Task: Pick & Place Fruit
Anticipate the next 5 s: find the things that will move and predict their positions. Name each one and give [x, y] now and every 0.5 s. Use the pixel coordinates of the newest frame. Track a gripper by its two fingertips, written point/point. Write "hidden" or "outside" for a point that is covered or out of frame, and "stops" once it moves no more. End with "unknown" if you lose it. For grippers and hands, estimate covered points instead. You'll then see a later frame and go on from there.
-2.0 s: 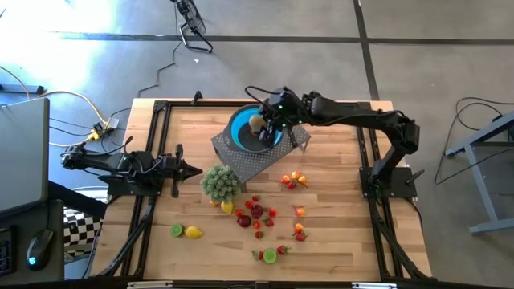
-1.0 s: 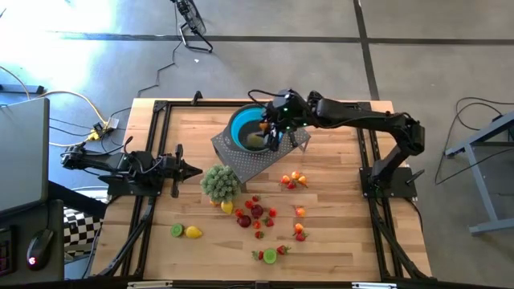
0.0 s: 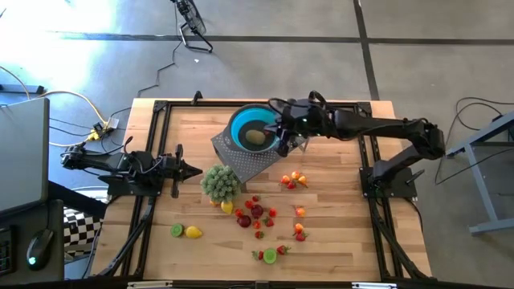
robot's right gripper: [265, 128]/[266, 128] [276, 127]/[276, 127] [278, 136]/[278, 136] [277, 146]/[277, 145] [279, 153]/[279, 153] [283, 162]/[283, 162] [284, 169]/[284, 169] [284, 169]/[284, 169] [285, 168]/[285, 168] [283, 178]/[283, 178] [282, 173]/[282, 172]

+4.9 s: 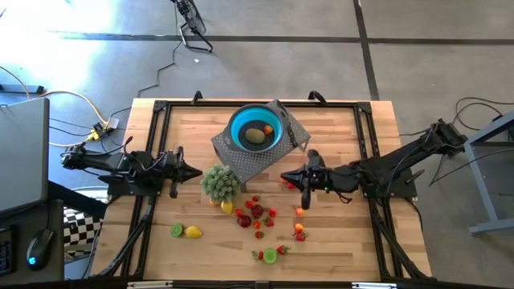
robot's right gripper: [281, 175]/[281, 175] [292, 171]/[292, 170] [308, 178]/[308, 178] [305, 185]/[308, 183] [303, 189]/[311, 183] [303, 188]/[309, 183] [303, 188]/[308, 183] [306, 189]/[310, 184] [305, 191]/[309, 185] [306, 189]/[307, 188] [307, 189]/[307, 189]

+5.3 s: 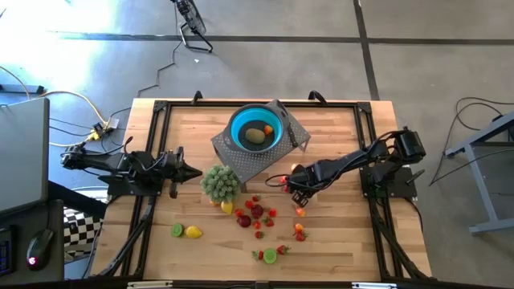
yellow-orange cherry: hidden hidden hidden hidden hidden hidden [298, 170] [287, 147] [282, 140] [275, 125] [265, 118]
robot's right gripper: [306, 190]/[308, 188] [304, 193]/[308, 188] [300, 189]/[304, 185] [301, 189]/[303, 186] [302, 187]/[302, 187] [302, 189]/[302, 189] [296, 171]/[296, 171] [287, 152]/[287, 152] [282, 144]/[282, 144] [275, 128]/[275, 128] [266, 125]/[266, 125]

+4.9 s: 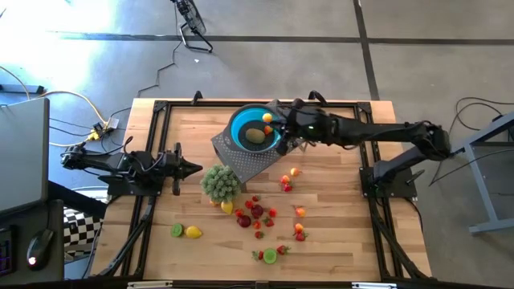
yellow-orange cherry: [267, 118] [254, 116] [258, 112] [258, 117] [259, 123] stops
robot's right gripper: [268, 124]/[268, 124] [258, 121]/[258, 121] [262, 118]/[262, 118] [264, 123]/[264, 123] [262, 123]/[265, 119] [271, 127]/[271, 126] [292, 146]/[292, 145] [297, 160]/[297, 160] [303, 173]/[303, 173] stops

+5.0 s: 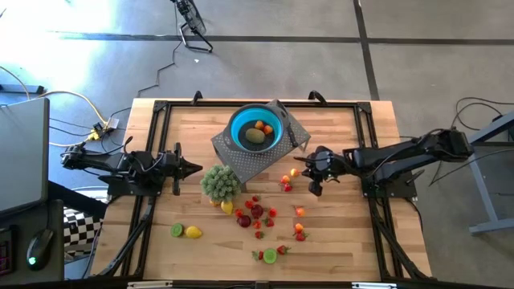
yellow-orange cherry: [295, 172] [295, 172] [295, 172] [295, 172] [295, 172] [295, 172] [294, 171] [293, 168] [292, 166] [286, 156] [274, 140]
robot's right gripper: [301, 174]/[301, 173] [299, 180]/[302, 169] [296, 181]/[298, 165] [292, 180]/[294, 165] [293, 178]/[294, 167] [293, 176]/[294, 169] [293, 176]/[294, 170] [291, 171]/[292, 165] [289, 169]/[290, 163] [286, 160]/[286, 153] [273, 143]/[275, 136]

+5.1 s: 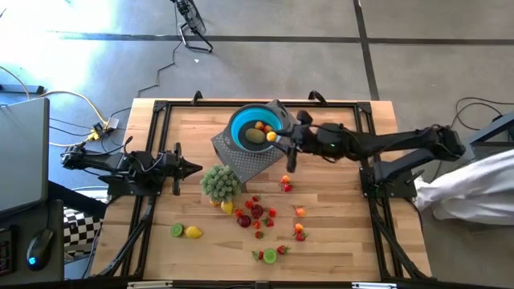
yellow-orange cherry: [271, 136] [253, 124] [250, 123] [251, 125] [247, 127] [243, 131] stops
robot's right gripper: [268, 140]/[270, 132] [250, 127]/[252, 120] [248, 127]/[250, 121] [251, 127]/[253, 121] [253, 127]/[255, 117] [272, 135]/[273, 131] [283, 146]/[283, 146] [288, 163]/[288, 163] [291, 174]/[291, 173] [298, 175]/[298, 175] [299, 173]/[299, 173]

